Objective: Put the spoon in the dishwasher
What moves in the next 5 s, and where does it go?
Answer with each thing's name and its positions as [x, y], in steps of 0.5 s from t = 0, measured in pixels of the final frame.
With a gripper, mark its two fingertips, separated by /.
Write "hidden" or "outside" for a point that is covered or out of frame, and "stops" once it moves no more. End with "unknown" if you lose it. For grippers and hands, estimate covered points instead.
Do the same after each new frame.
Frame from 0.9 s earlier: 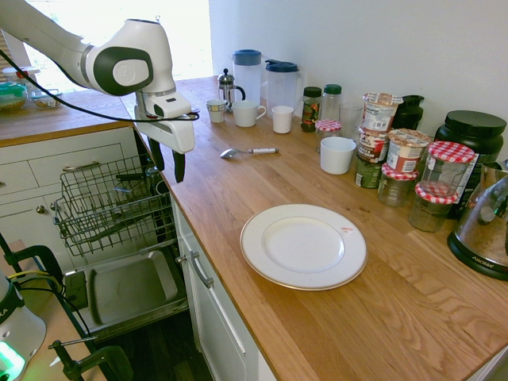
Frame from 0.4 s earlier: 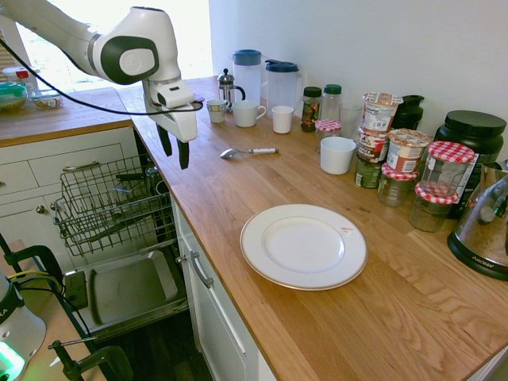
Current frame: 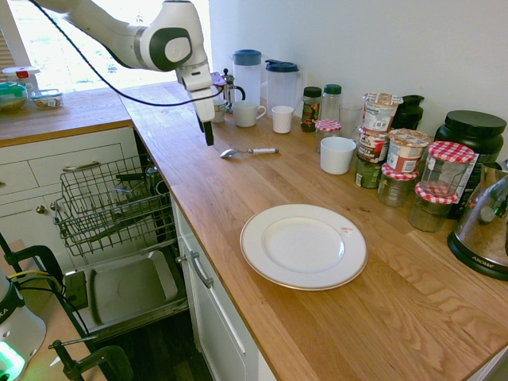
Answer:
metal spoon with white handle: [248, 152] [248, 152] [248, 152] [248, 152] [248, 152] [241, 149] [206, 139] [171, 128] [140, 137] [113, 164] [100, 181]
gripper: [216, 143]/[211, 131] [242, 146]/[240, 135] [246, 157]/[245, 146] [247, 157]/[245, 146] [247, 156]/[246, 148] [247, 154]/[246, 151] [242, 143]/[242, 143] [187, 119]/[187, 118] [104, 150]/[104, 149] [92, 174]/[92, 173] [102, 185]/[102, 185]

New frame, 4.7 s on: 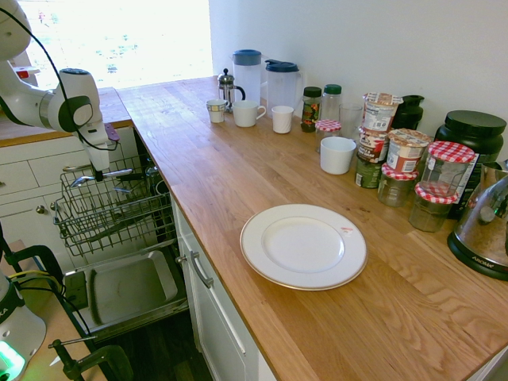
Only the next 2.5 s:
metal spoon with white handle: [101, 176] [100, 185] [102, 199] [105, 210] [106, 217] [108, 225]
gripper: [99, 178]/[99, 178] [101, 187]/[101, 187] [95, 203]/[95, 202] [103, 211]/[103, 211] [103, 213]/[103, 213] [96, 206]/[95, 199]

